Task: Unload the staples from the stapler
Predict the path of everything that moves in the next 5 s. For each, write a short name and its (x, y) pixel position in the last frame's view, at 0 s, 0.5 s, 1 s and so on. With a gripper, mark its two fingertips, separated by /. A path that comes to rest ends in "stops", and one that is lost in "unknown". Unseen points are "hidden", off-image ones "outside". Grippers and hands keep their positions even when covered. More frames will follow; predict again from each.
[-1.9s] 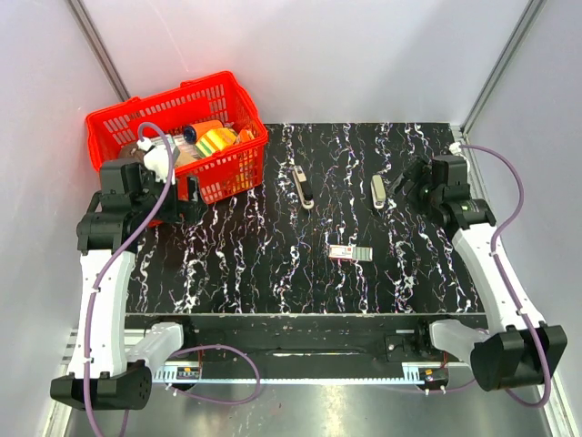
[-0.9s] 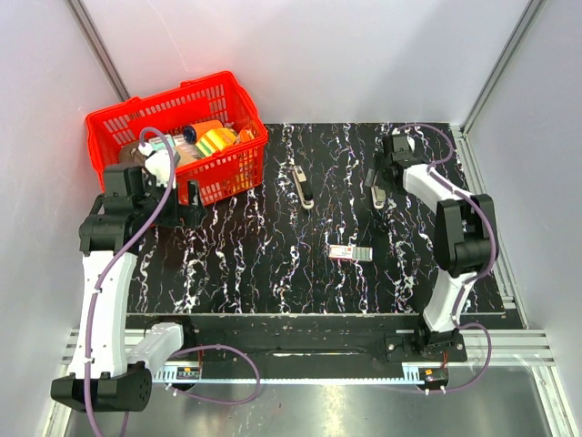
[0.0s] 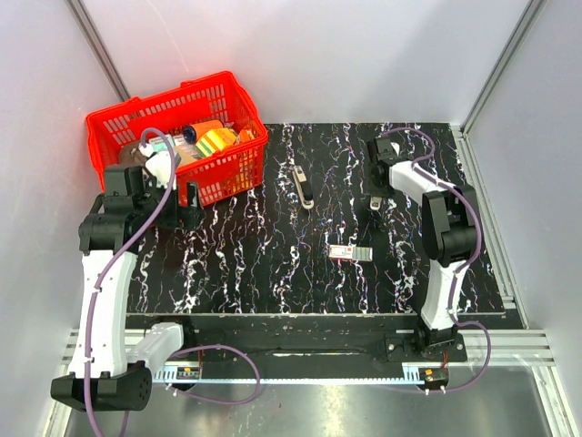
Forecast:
beige stapler: (376, 192) (328, 204) (281, 246) (261, 247) (246, 230) (251, 232) (253, 235) (256, 238) (264, 246) (263, 237) (259, 228)
left gripper: (192, 184)/(170, 186) (189, 192)/(167, 193) (194, 216)/(173, 216) (206, 231)/(186, 226) (221, 245)/(203, 233) (239, 250)/(230, 232) (245, 248)/(240, 231) (249, 239)/(246, 231) (261, 243)/(259, 237) (264, 239)/(260, 232) (260, 238)/(254, 227)
right gripper: (370, 195)/(383, 197) (325, 210)/(336, 214) (279, 253)/(288, 258) (264, 261)/(273, 256) (258, 253)/(265, 230) (254, 246)/(264, 249) (253, 246)/(264, 256) (254, 251)/(266, 260) (269, 263)/(281, 269) (270, 252)/(281, 257) (264, 243)/(275, 247)

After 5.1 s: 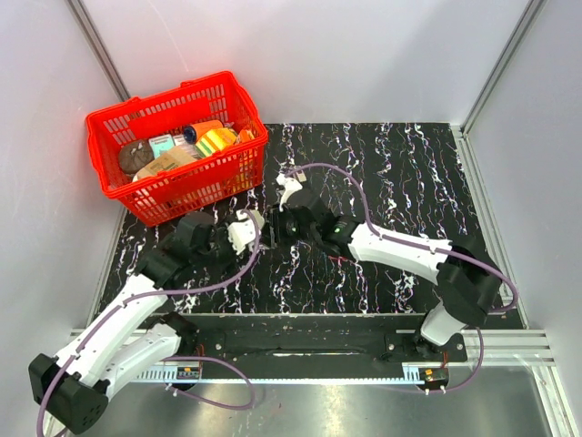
beige stapler: (258, 227) (255, 249) (245, 263) stops
black and beige stapler: (303, 187) (303, 187) (303, 187) (303, 187) (303, 187) (303, 187) (304, 189) (307, 200) (293, 222) (294, 224) (299, 219)
left gripper: (259, 239)/(253, 226) (206, 190)/(187, 185) (215, 209)/(195, 200) (215, 210)/(195, 202) (221, 216)/(203, 206) (224, 218)/(206, 207) (240, 229)/(228, 212) (270, 237)/(262, 218) (288, 253)/(284, 230) (291, 255)/(289, 232) (290, 246)/(290, 228)
right gripper: (263, 242)/(274, 246) (255, 252)/(266, 255) (240, 260)/(257, 263) (246, 247)/(264, 243) (289, 189)/(307, 187) (296, 187)/(314, 185) (300, 193)/(312, 192) (306, 207)/(314, 214) (292, 230)/(300, 239) (291, 233)/(301, 241) (295, 241)/(307, 250)

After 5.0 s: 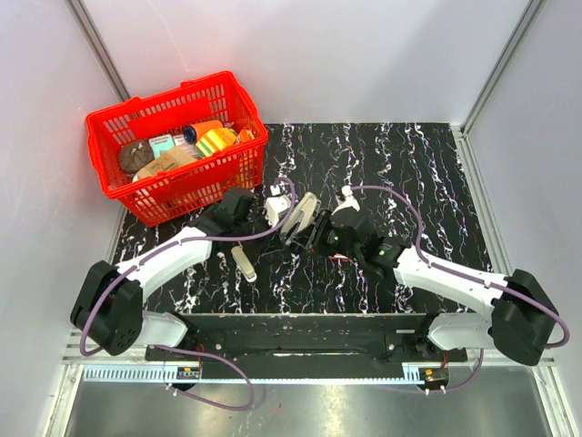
black and beige stapler: (299, 219) (307, 228) (315, 246) (320, 243) (305, 191) (300, 200) (296, 208) (292, 212) stops
left gripper: (290, 246)/(290, 228) (299, 231)/(296, 223) (307, 239)/(307, 232) (313, 234)/(312, 226) (296, 231)/(292, 210) (256, 206)/(243, 195) (232, 194)/(213, 189) (234, 200)/(214, 194) stops
right gripper: (295, 241)/(306, 249) (306, 260)/(319, 268) (320, 277)/(334, 285) (322, 274)/(336, 282) (302, 220)/(312, 227) (297, 211)/(308, 216) (291, 209)/(305, 211) (288, 215)/(307, 215) (311, 215)/(328, 216) (335, 240)/(351, 241) (340, 242)/(357, 244)

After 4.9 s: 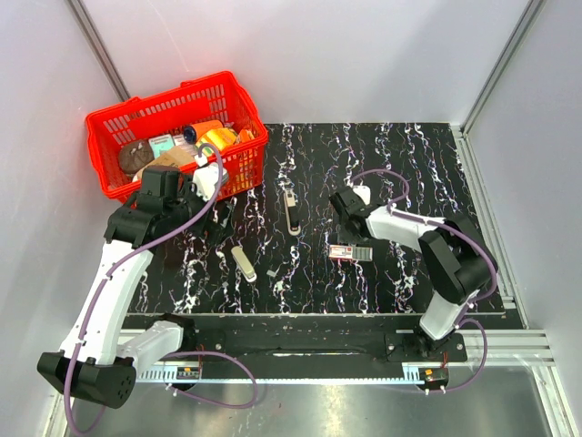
red and white staple box: (350, 253) (350, 257) (347, 272) stops
left gripper: (232, 203)/(213, 196) (232, 203)/(213, 196) (234, 210)/(215, 201) (226, 207)/(207, 199) (222, 206)/(203, 198) stops
right gripper: (340, 241)/(356, 242) (343, 248)/(360, 253) (337, 258)/(357, 264) (301, 265)/(310, 262) (278, 278)/(286, 271) (269, 280)/(277, 273) (270, 281)/(276, 277) (271, 275)/(276, 272) (306, 271)/(310, 269) (342, 275)/(346, 273) (355, 279)/(359, 277)

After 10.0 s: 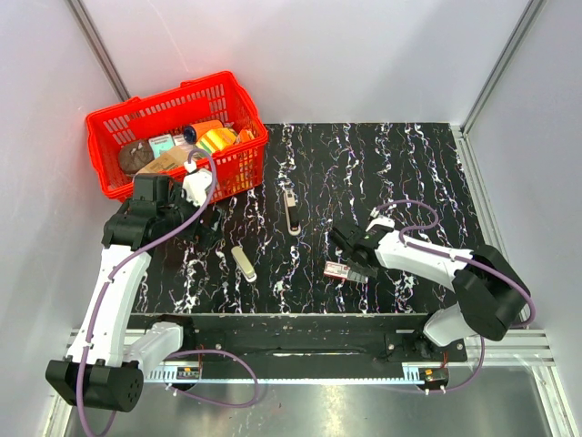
left gripper: (219, 209)/(200, 202) (219, 210)/(200, 202) (220, 211)/(201, 203) (220, 212)/(201, 204) (220, 212)/(201, 204) (220, 212)/(201, 204) (221, 213)/(202, 205) (222, 216)/(203, 207) (222, 216)/(203, 207) (223, 219)/(205, 209) (222, 221)/(204, 211)
right gripper: (362, 275)/(367, 273) (360, 275)/(366, 273) (360, 274)/(365, 273) (359, 273)/(364, 271) (360, 280)/(365, 278) (363, 286)/(368, 284) (362, 286)/(367, 284) (359, 282)/(365, 280) (350, 274)/(356, 273) (291, 283)/(301, 281) (271, 290)/(283, 287)

